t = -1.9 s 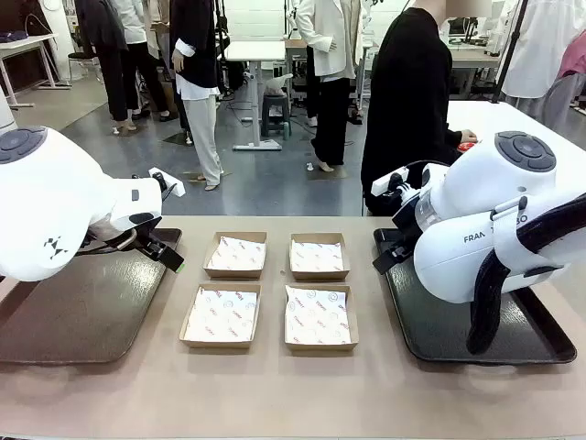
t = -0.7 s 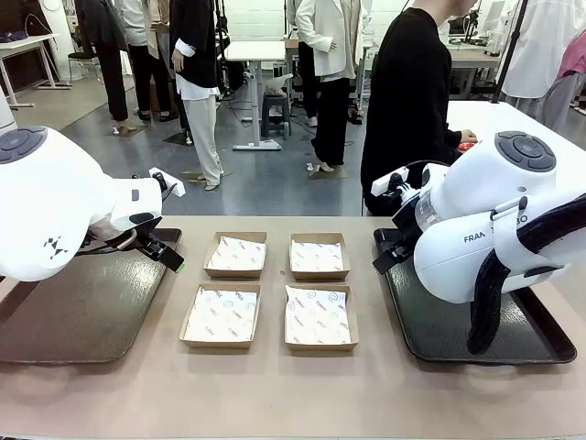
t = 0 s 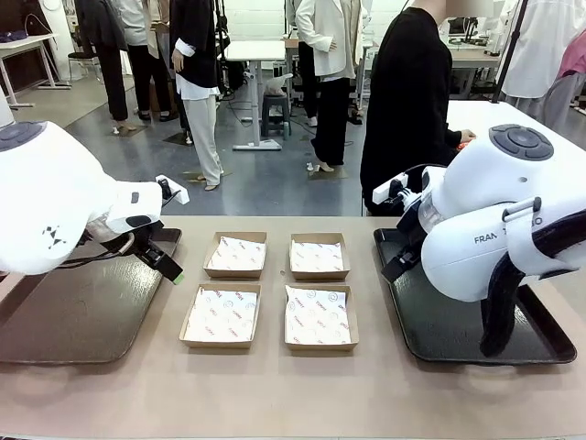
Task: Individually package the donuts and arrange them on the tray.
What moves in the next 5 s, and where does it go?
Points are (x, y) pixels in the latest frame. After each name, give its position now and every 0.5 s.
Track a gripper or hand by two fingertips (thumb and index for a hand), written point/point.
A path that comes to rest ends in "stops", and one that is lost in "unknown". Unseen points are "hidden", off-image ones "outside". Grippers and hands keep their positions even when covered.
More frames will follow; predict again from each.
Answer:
small black serving tray: hidden hidden hidden hidden (491, 161) (491, 161) (491, 161) (492, 158) (490, 151) (477, 148) (448, 153)
red glazed donut: (470, 149) hidden hidden hidden (470, 149) (470, 149) (470, 149) (470, 145) (468, 137) (459, 133) (441, 138)
chocolate sprinkled donut: hidden hidden hidden hidden (483, 161) (483, 161) (483, 161) (483, 157) (478, 149) (455, 143) (419, 145)
yellow glazed donut: hidden hidden hidden hidden (513, 163) (513, 163) (513, 163) (514, 159) (510, 152) (489, 150) (445, 155)
dark donut with white drizzle: hidden hidden hidden hidden (500, 150) (500, 150) (500, 150) (501, 147) (501, 140) (493, 138) (468, 147)
hand on the left: outside outside outside outside (516, 172)/(517, 179) (517, 172)/(517, 179) (519, 173)/(517, 180) (522, 167)/(519, 174) (512, 160)/(509, 167) (473, 157)/(469, 163) (414, 156)/(409, 162)
hand on the right: (472, 140)/(477, 138) outside outside (473, 140)/(476, 138) (473, 140)/(477, 139) (473, 140)/(477, 139) (473, 140)/(476, 139) (473, 137)/(477, 136) (474, 129)/(479, 129) (478, 126)/(484, 126) (473, 137)/(481, 137)
robot's left gripper: (177, 282)/(151, 260) (130, 278)/(107, 255) (108, 273)/(87, 248) (119, 268)/(98, 252) (90, 208)/(93, 237) (22, 189)/(40, 236) outside/(6, 248) outside/(2, 252) stops
robot's right gripper: (417, 257)/(387, 281) (434, 265)/(404, 293) (448, 263)/(418, 292) (444, 267)/(412, 287) (473, 246)/(465, 222) (520, 272)/(536, 234) (552, 286)/(564, 248) stops

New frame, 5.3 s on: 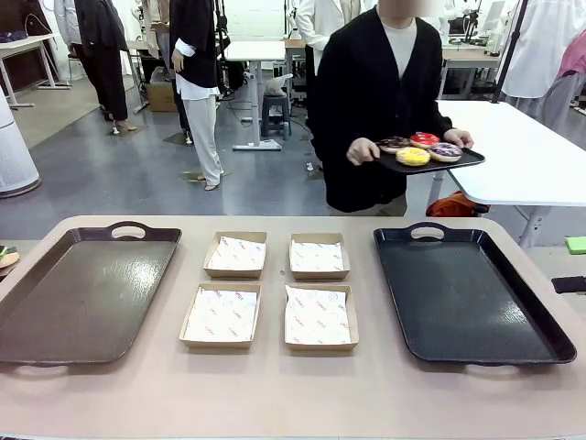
small black serving tray: (424, 155) (371, 161) (318, 167) (287, 180) (277, 189) (268, 193) (269, 191) (280, 186) (284, 183) (282, 180) (281, 175)
red glazed donut: (424, 141) (383, 148) (342, 154) (319, 166) (307, 173) (297, 175) (296, 173) (305, 168) (309, 166) (306, 163) (305, 159)
chocolate sprinkled donut: (395, 145) (350, 148) (305, 150) (278, 160) (262, 169) (250, 173) (249, 172) (259, 168) (263, 165) (262, 162) (261, 158)
yellow glazed donut: (413, 157) (353, 160) (294, 163) (260, 174) (249, 187) (241, 193) (241, 191) (252, 186) (257, 183) (255, 180) (256, 175)
dark donut with white drizzle: (445, 152) (389, 160) (332, 168) (302, 181) (298, 191) (292, 195) (293, 192) (302, 187) (306, 184) (304, 181) (303, 176)
hand on the left: (378, 153)/(371, 159) (324, 153)/(317, 158) (271, 152)/(262, 156) (235, 162)/(227, 165) (216, 175)/(207, 179) (203, 181)/(194, 186) (203, 180)/(194, 185) (213, 176)/(204, 181) (218, 173)/(209, 178) (218, 170)/(209, 176) (218, 167)/(210, 172)
hand on the right: (461, 145)/(470, 145) (416, 156)/(424, 159) (372, 167)/(379, 173) (351, 181)/(356, 189) (347, 188)/(353, 193) (339, 189)/(347, 193) (339, 186)/(347, 190) (348, 181)/(355, 186) (351, 178)/(358, 183) (347, 176)/(356, 180) (344, 171)/(353, 176)
robot's right gripper: (554, 287)/(565, 248) (554, 287)/(565, 248) (554, 287)/(565, 248) (554, 287)/(565, 248) (554, 287)/(565, 248) (554, 287)/(565, 248) (554, 287)/(565, 248) (554, 287)/(565, 248) (553, 287)/(563, 248) (482, 239)/(465, 207) (420, 207)/(383, 196)

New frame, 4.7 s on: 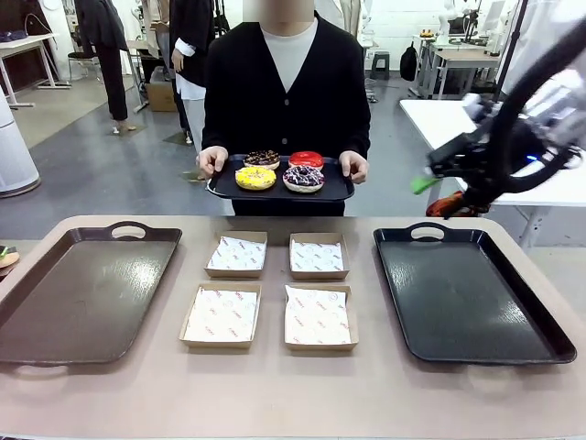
paper-lined cardboard box: (319, 256) (319, 256) (319, 256) (319, 256) (319, 256) (319, 256) (319, 256) (319, 256) (320, 256) (321, 257) (326, 243)
small black serving tray: (281, 178) (281, 173) (281, 170) stops
yellow glazed donut: (255, 178) (256, 173) (256, 170) stops
dark donut with white drizzle: (303, 179) (303, 174) (303, 170) stops
robot's right gripper: (443, 218)/(416, 192) (412, 206)/(372, 202) (371, 225)/(332, 225) (361, 228)/(322, 226) (360, 229)/(322, 228) (365, 234)/(327, 231) (363, 248)/(327, 246) (348, 253)/(341, 253) (344, 255)/(344, 255) (344, 255)/(343, 255) (349, 239)/(349, 239)

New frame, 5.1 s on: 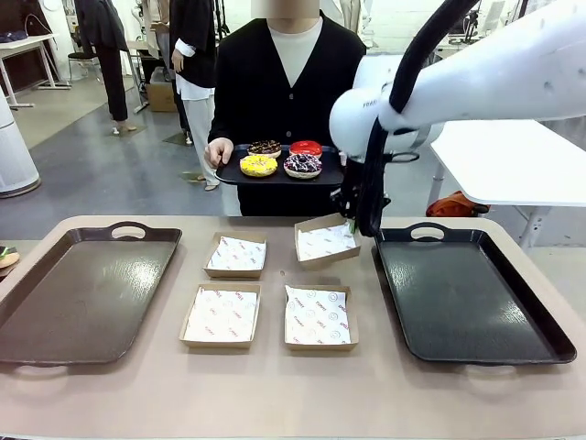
paper-lined cardboard box: (327, 240) (328, 220) (329, 202) (328, 200) (327, 197) (327, 197) (327, 198) (326, 200) (326, 200) (342, 193) (378, 194)
small black serving tray: (283, 166) (282, 168) (280, 170) (280, 172) (279, 173) (279, 176) (279, 178) (278, 179) (275, 181) stops
red glazed donut: (305, 150) (305, 151) (304, 153) (302, 152) (300, 146) (300, 133) (312, 182) (322, 198) (324, 202) (339, 195) (373, 196)
chocolate sprinkled donut: (264, 149) (263, 152) (262, 154) (261, 156) (260, 158) (261, 160) (260, 163) (260, 164) (255, 165) (250, 165) (250, 163)
yellow glazed donut: (259, 166) (258, 168) (257, 172) (255, 174) (255, 175) (255, 179) (256, 181) (256, 181) (251, 183) (246, 182) (248, 179)
dark donut with white drizzle: (303, 166) (302, 167) (301, 169) (300, 171) (299, 172) (299, 174) (301, 176) (301, 178) (296, 180) stops
hand on the left: (225, 161)/(216, 166) (231, 147)/(221, 154) (239, 129)/(226, 139) (288, 136)/(301, 132) (298, 148)/(318, 147) (286, 138)/(323, 126) (291, 173)/(321, 166) (281, 157)/(300, 148) (235, 167)/(235, 168) (210, 174)/(201, 179) (210, 172)/(202, 176)
hand on the right: (343, 164)/(351, 169) (346, 163)/(353, 168) (348, 162)/(354, 168) (350, 163)/(356, 169) (348, 160)/(354, 168) (348, 160)/(354, 168) (348, 161)/(354, 168) (348, 161)/(354, 169) (339, 168)/(345, 174) (332, 170)/(340, 174) (334, 168)/(342, 173)
robot's left gripper: outside/(3, 252) outside/(3, 252) outside/(3, 252) outside/(3, 252) outside/(3, 252) outside/(3, 252) outside/(3, 252) outside/(3, 252) outside/(3, 252) outside/(6, 250) (52, 145)/(43, 187)
robot's right gripper: (352, 233)/(352, 233) (356, 197)/(356, 197) (357, 190)/(356, 190) (355, 190)/(354, 190) (355, 189)/(354, 189) (355, 189)/(354, 189) (355, 189)/(354, 189) (355, 189)/(354, 189) (355, 189)/(354, 189) (358, 189)/(357, 189) (417, 180)/(417, 180)

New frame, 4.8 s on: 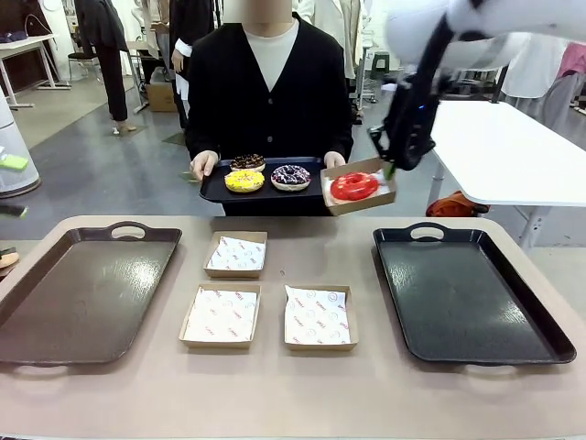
paper-lined cardboard box: (358, 186) (407, 206) (445, 228) (446, 225) (446, 223) (445, 224) (443, 227) (442, 229) (433, 235) (423, 244) (417, 248)
small black serving tray: (269, 180) (277, 177) (285, 173) (290, 170) (293, 169) (294, 168) (293, 168) (293, 168) (292, 168) stops
red glazed donut: (354, 188) (402, 209) (438, 231) (438, 228) (439, 226) (437, 228) (436, 230) (434, 232) (427, 239) (419, 247) (413, 251)
chocolate sprinkled donut: (247, 164) (255, 161) (264, 158) (270, 155) (273, 153) (274, 153) (273, 152) stops
yellow glazed donut: (244, 181) (252, 178) (260, 174) (266, 170) stops
dark donut with white drizzle: (290, 178) (297, 175) (305, 173) (311, 169) (314, 169) (315, 168) (314, 167) (314, 166) (313, 166) stops
hand on the left: (207, 173)/(199, 178) (215, 169)/(207, 174) (223, 165)/(215, 170) (229, 163)/(222, 167) (232, 162)/(226, 167) (233, 161)/(226, 166) (233, 160)/(227, 166) (233, 160)/(227, 165) (233, 159)/(226, 164) stops
hand on the right: (331, 168)/(339, 172) (338, 168)/(346, 173) (346, 168)/(354, 173) (353, 167)/(360, 172) (357, 166)/(363, 171) (357, 166)/(363, 171) (357, 165)/(363, 171) (356, 165)/(363, 171) (355, 164)/(362, 170) stops
robot's left gripper: (23, 172)/(23, 216) (105, 149)/(81, 182) (173, 184)/(135, 200) (193, 210)/(154, 216) (218, 232)/(180, 234) (228, 235)/(191, 236) (227, 236)/(191, 237) (227, 238)/(191, 239) (227, 247)/(191, 248) (228, 252)/(191, 253) (231, 251)/(195, 252)
robot's right gripper: (386, 180)/(385, 180) (459, 197)/(458, 197) (473, 223)/(473, 223) (474, 219)/(473, 219) (474, 219)/(473, 219) (474, 219)/(473, 219) (474, 219)/(473, 219) (471, 222)/(470, 222) (457, 231)/(457, 230) (449, 239)/(448, 239) (442, 242)/(441, 242)

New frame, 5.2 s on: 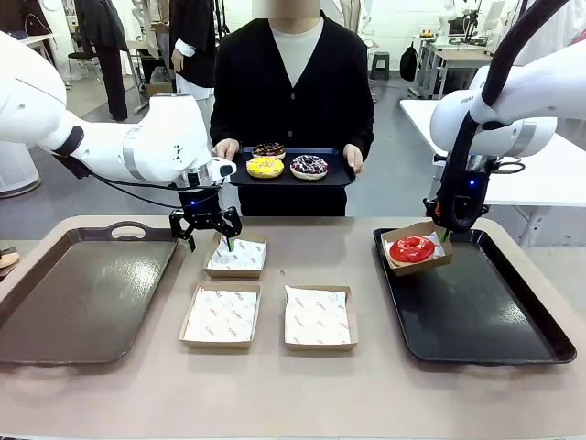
paper-lined cardboard box: (236, 254) (236, 254) (236, 254) (236, 254) (237, 255) (236, 246) (233, 208) (237, 193) stops
chocolate sprinkled donut: (268, 151) (267, 152) (268, 152) (268, 152) (269, 153) (269, 153) (269, 153) (270, 153) (270, 154) (265, 140) (255, 168)
hand on the left: (228, 159)/(222, 164) (227, 159)/(221, 164) (228, 160)/(221, 164) (229, 160)/(222, 165) (229, 160)/(222, 165) (230, 160)/(223, 165) (230, 159)/(223, 164) (240, 152)/(233, 159) (287, 149)/(280, 157) (280, 137)/(270, 143) (278, 165)/(266, 164)
robot's left gripper: (231, 251)/(195, 252) (229, 251)/(192, 252) (220, 257)/(203, 257) (216, 257)/(208, 257) (212, 257)/(212, 257) (211, 245)/(210, 245) (204, 200)/(204, 200) (208, 190)/(208, 190) stops
robot's right gripper: (441, 242)/(441, 242) (448, 242)/(434, 241) (456, 243)/(428, 240) (460, 242)/(424, 237) (461, 241)/(422, 235) (474, 222)/(439, 204) (555, 207)/(536, 168) outside outside stops

